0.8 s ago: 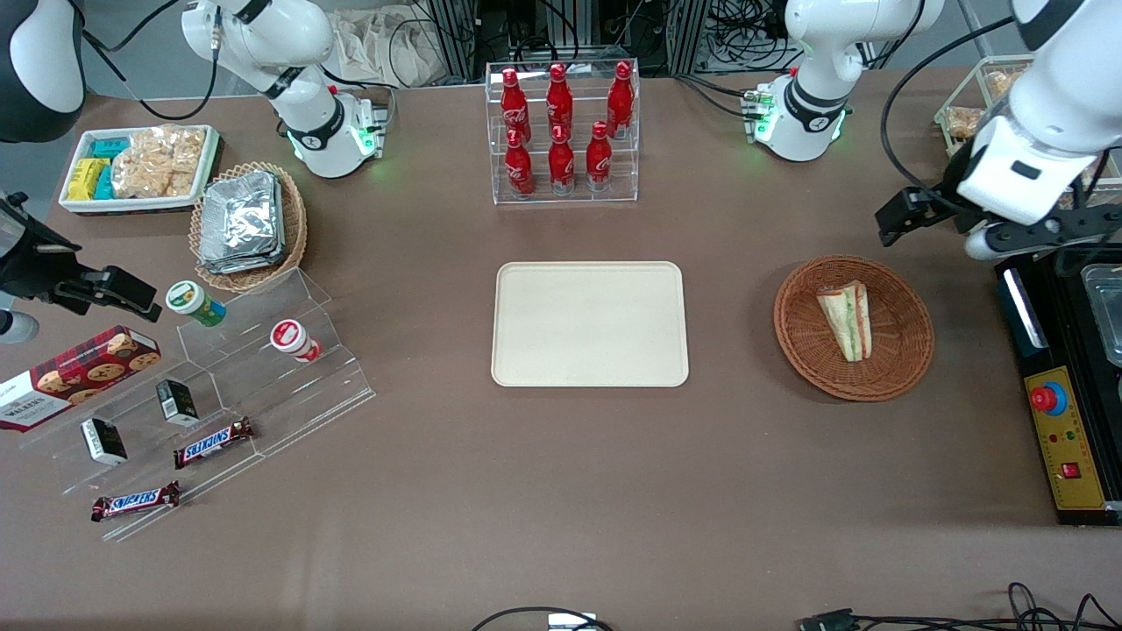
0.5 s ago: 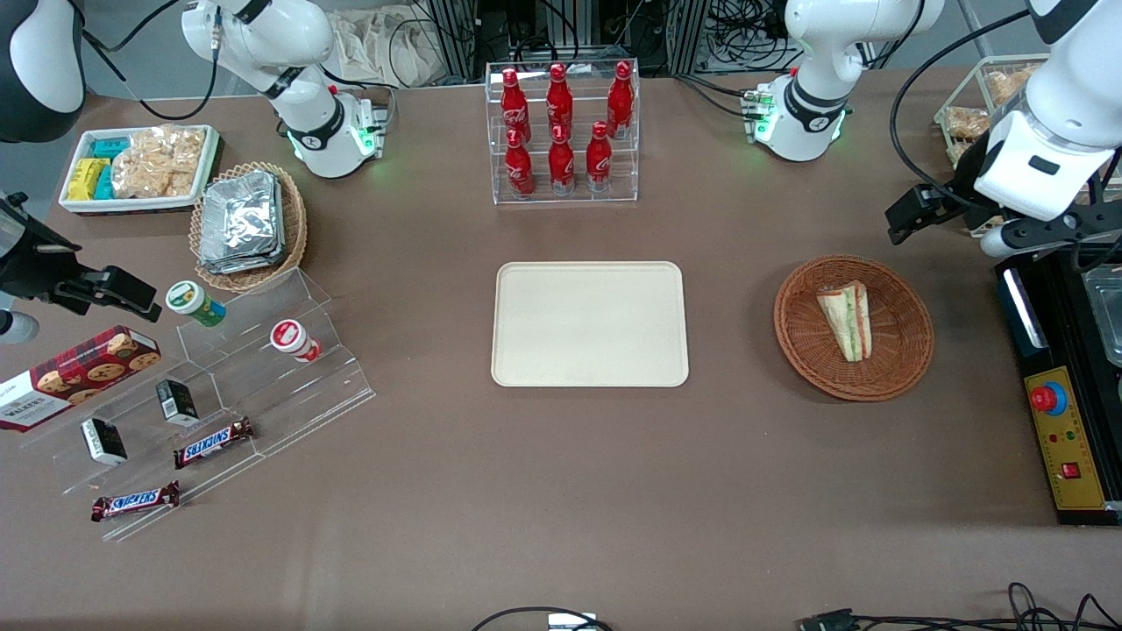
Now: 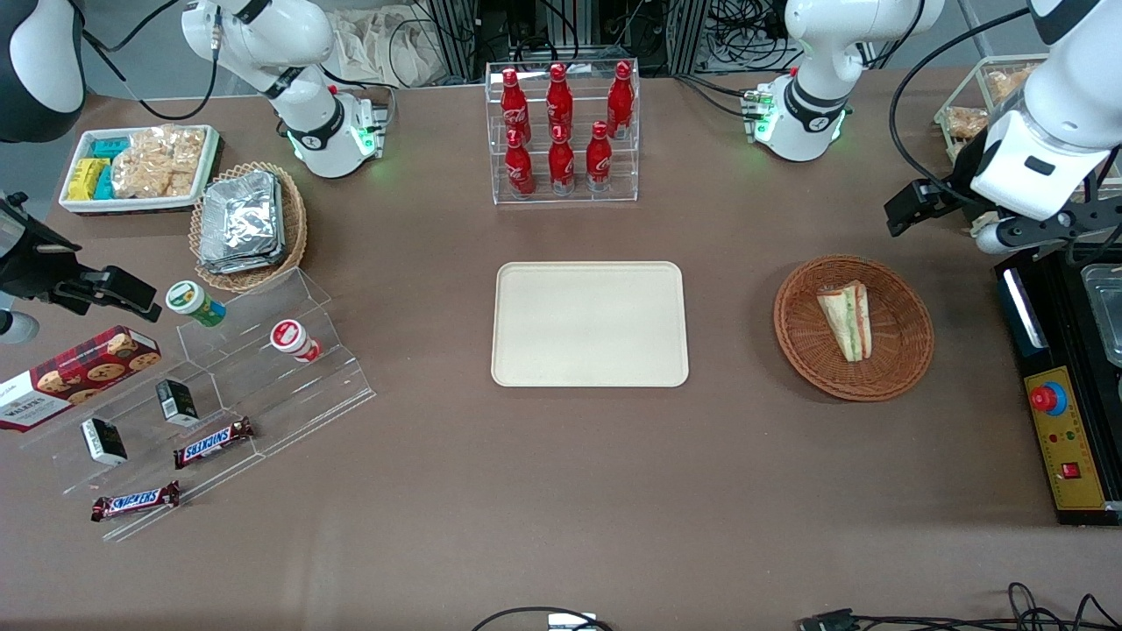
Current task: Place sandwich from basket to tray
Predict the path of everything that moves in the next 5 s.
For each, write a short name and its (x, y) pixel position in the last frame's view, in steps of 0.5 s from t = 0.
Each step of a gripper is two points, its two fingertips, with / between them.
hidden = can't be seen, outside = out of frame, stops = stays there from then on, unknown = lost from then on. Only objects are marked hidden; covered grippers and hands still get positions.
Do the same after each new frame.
wrapped triangular sandwich: (847, 321) (847, 321) (847, 321) (847, 321) (847, 321) (847, 321) (861, 308) (902, 271) (943, 235) (787, 262) (681, 287)
gripper: (895, 231)/(964, 216) (915, 238)/(975, 217) (895, 255)/(949, 236) (854, 303)/(901, 287) (834, 321)/(877, 307) (833, 322)/(871, 309) (845, 319)/(856, 315) (885, 281)/(895, 277) (942, 229)/(952, 226) (766, 246)/(777, 244) (664, 255)/(674, 253)

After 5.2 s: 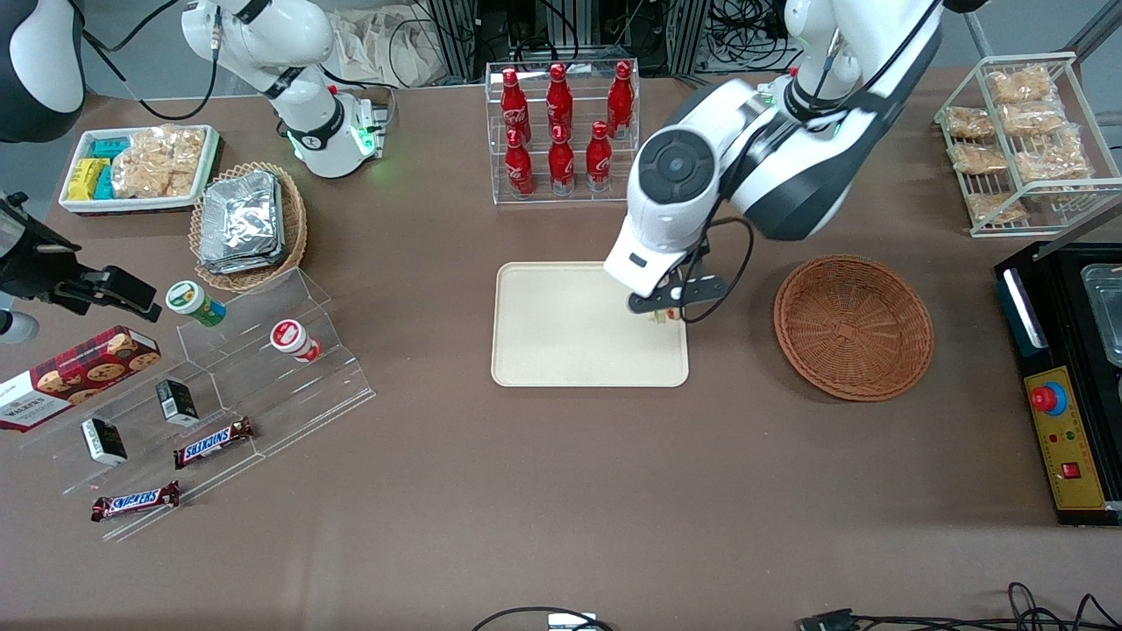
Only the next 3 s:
wrapped triangular sandwich: (664, 294) (666, 312) (664, 324) stops
gripper: (654, 270)/(663, 268) (654, 299)/(662, 298) (659, 316)/(666, 315) (649, 320)/(675, 318) (650, 320)/(699, 311) (764, 277)/(826, 263) (934, 255)/(1001, 241)

